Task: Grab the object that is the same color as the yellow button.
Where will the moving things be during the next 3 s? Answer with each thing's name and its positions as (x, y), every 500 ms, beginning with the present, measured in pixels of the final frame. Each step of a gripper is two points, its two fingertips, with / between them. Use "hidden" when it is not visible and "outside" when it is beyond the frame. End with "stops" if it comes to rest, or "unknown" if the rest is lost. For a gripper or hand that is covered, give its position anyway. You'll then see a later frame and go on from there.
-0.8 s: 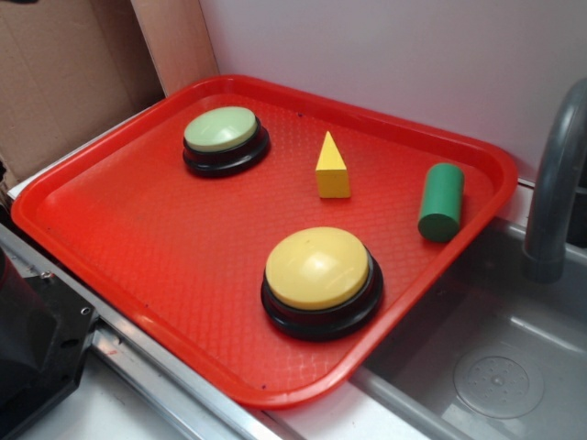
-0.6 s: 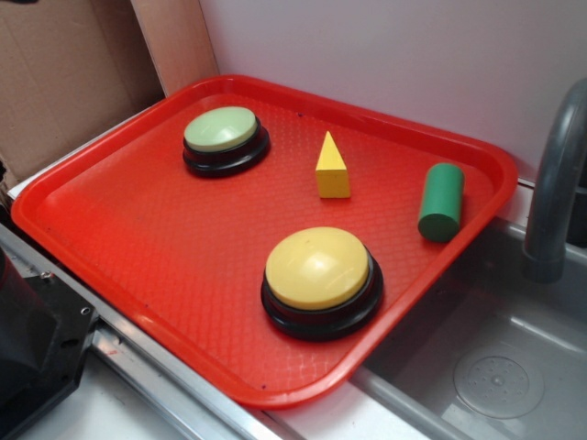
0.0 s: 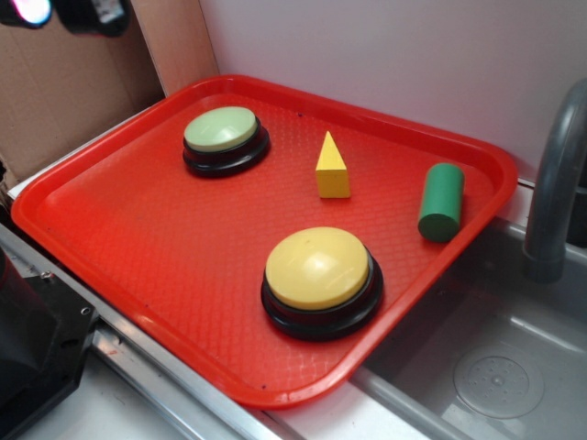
yellow triangular block: (332, 170) (332, 170) (332, 170) (332, 170) (332, 170) (301, 133) (205, 73)
robot's right gripper: (42, 29)/(103, 35) (145, 68)/(220, 65) (239, 119)/(311, 115) (299, 165)/(368, 165) (316, 185)/(376, 188) (305, 159)/(348, 161) (208, 86)/(247, 96)

